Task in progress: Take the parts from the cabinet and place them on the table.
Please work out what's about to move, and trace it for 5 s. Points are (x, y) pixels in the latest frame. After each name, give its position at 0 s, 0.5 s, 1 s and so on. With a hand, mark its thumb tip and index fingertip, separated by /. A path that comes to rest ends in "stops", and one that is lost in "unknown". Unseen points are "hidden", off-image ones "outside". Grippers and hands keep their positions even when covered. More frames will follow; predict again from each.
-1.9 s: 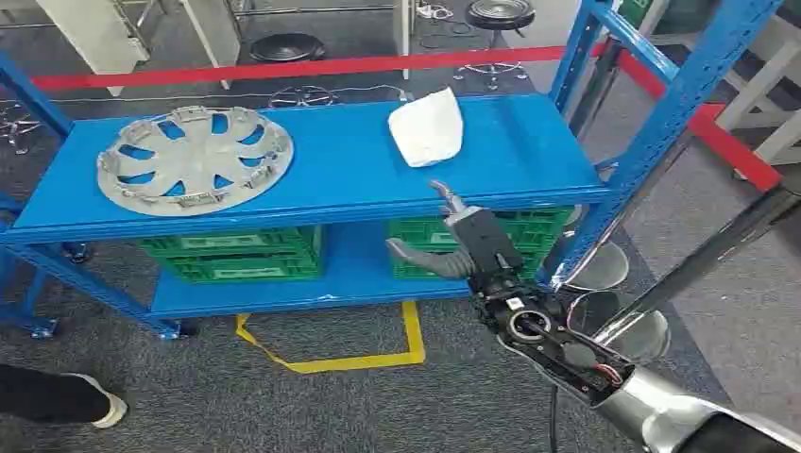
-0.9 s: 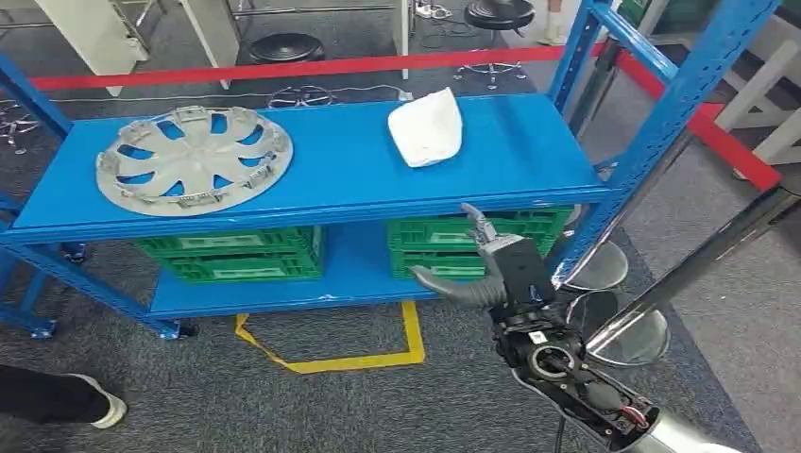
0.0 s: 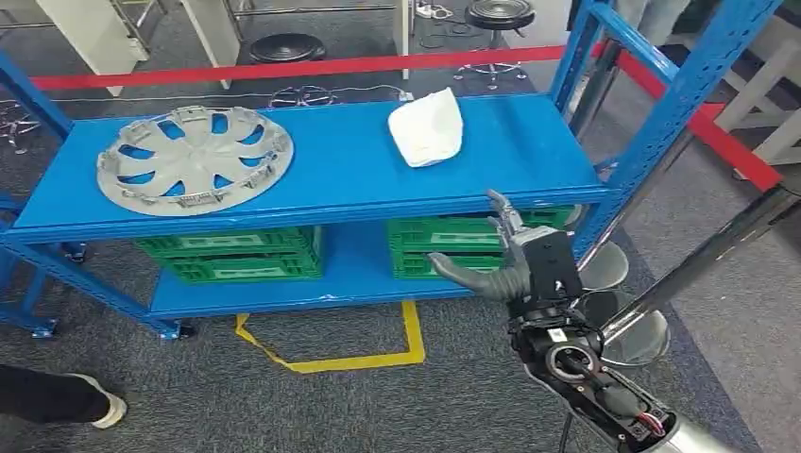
white plastic mirror cover: (427, 129) (427, 129) (427, 129) (427, 129) (427, 129) (427, 129) (430, 128) (426, 131) (415, 139) (432, 149) (421, 155)

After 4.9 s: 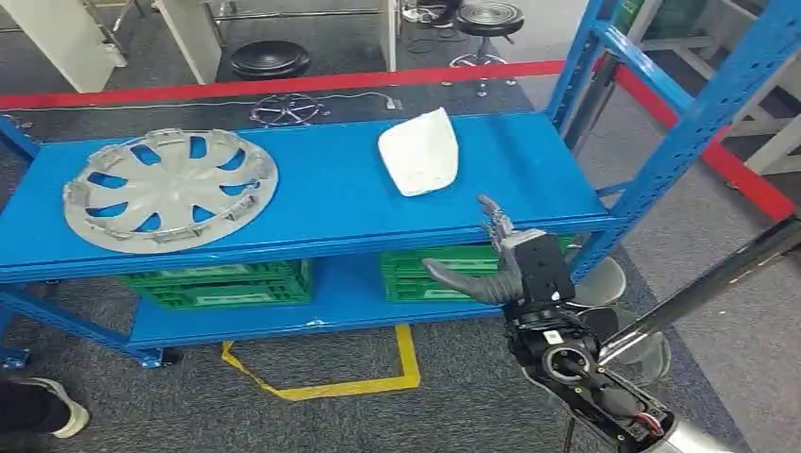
white plastic mirror cover: (421, 154) (425, 162) (430, 169) (441, 176) (460, 184) (478, 193) (475, 202) (471, 212) stops
five-fingered robot hand: (424, 260)/(481, 196) (426, 260)/(482, 196) (428, 261)/(484, 195) (432, 262)/(487, 195) (436, 262)/(492, 196) (439, 261)/(497, 196) (440, 260)/(497, 195) (441, 260)/(498, 194) (439, 263)/(491, 198) (444, 274)/(483, 213) (464, 290)/(486, 230)

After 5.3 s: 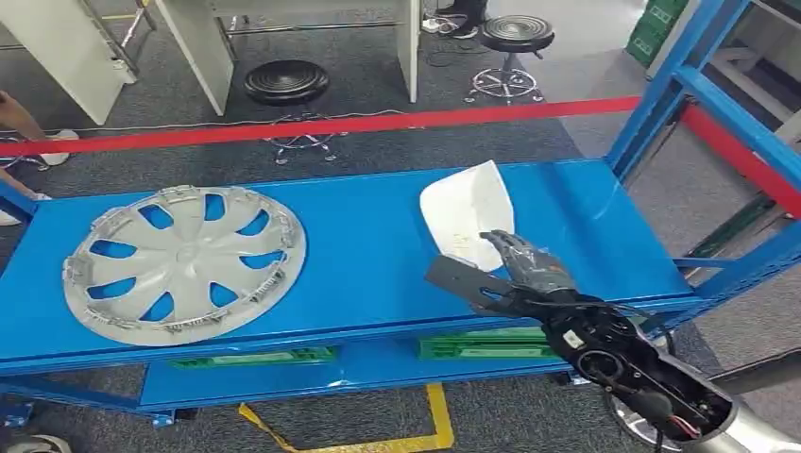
white plastic mirror cover: (468, 216) (468, 216) (469, 216) (469, 216) (468, 216) (470, 218) (470, 218) (477, 218) (482, 219) stops
five-fingered robot hand: (472, 303)/(481, 234) (478, 300)/(488, 233) (484, 299)/(493, 237) (480, 298)/(488, 239) (472, 297)/(478, 235) (464, 294)/(468, 233) (464, 293)/(469, 233) (476, 295)/(483, 239) (478, 294)/(487, 239) (481, 294)/(489, 238) (482, 285)/(490, 246)

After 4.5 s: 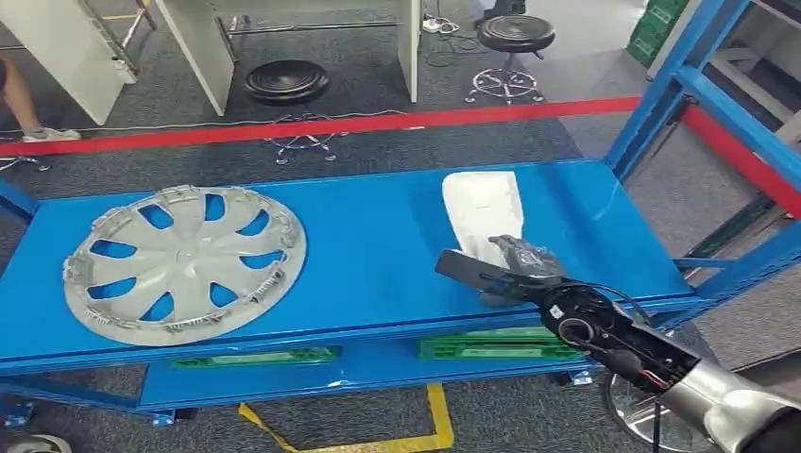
white plastic mirror cover: (484, 220) (487, 221) (489, 223) (491, 221) (485, 218) (468, 211) (451, 204) (459, 176) (443, 178) stops
five-fingered robot hand: (481, 294)/(489, 238) (482, 285)/(490, 246) (484, 276)/(492, 255) (484, 261)/(491, 247) (482, 248)/(490, 235) (478, 239)/(487, 226) (474, 230)/(484, 216) (493, 218)/(496, 203) (482, 227)/(487, 211) (479, 230)/(487, 212) (479, 231)/(493, 214)

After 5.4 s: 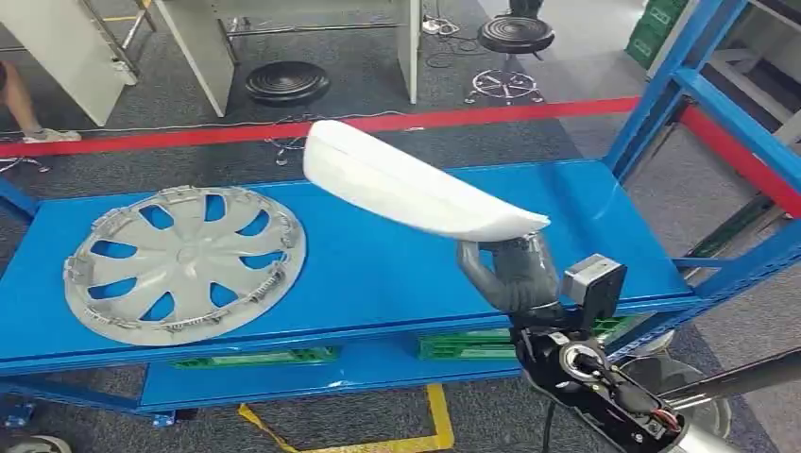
white plastic mirror cover: (411, 186) (360, 202) (291, 235) (207, 292) (204, 308) (205, 312) (202, 322) (204, 322) (193, 324) (213, 314) (188, 322)
five-fingered robot hand: (467, 239)/(487, 224) (434, 256)/(457, 237) (389, 281)/(413, 259) (333, 318)/(357, 290) (328, 331)/(354, 303) (332, 335)/(358, 305) (331, 340)/(356, 310) (334, 340)/(359, 310) (325, 339)/(350, 308) (340, 337)/(365, 307) (324, 337)/(349, 305)

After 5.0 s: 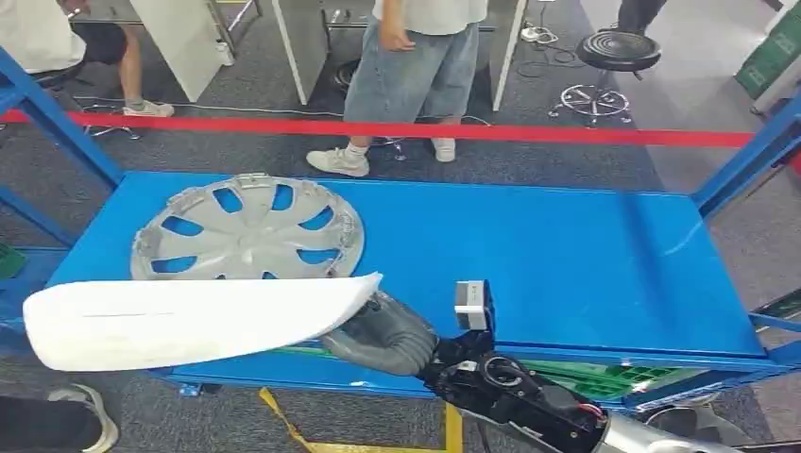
white plastic mirror cover: (188, 322) (210, 310) (211, 312) (212, 314) (196, 320) (209, 313) (197, 317) (206, 314) (193, 324) (206, 323) (206, 323)

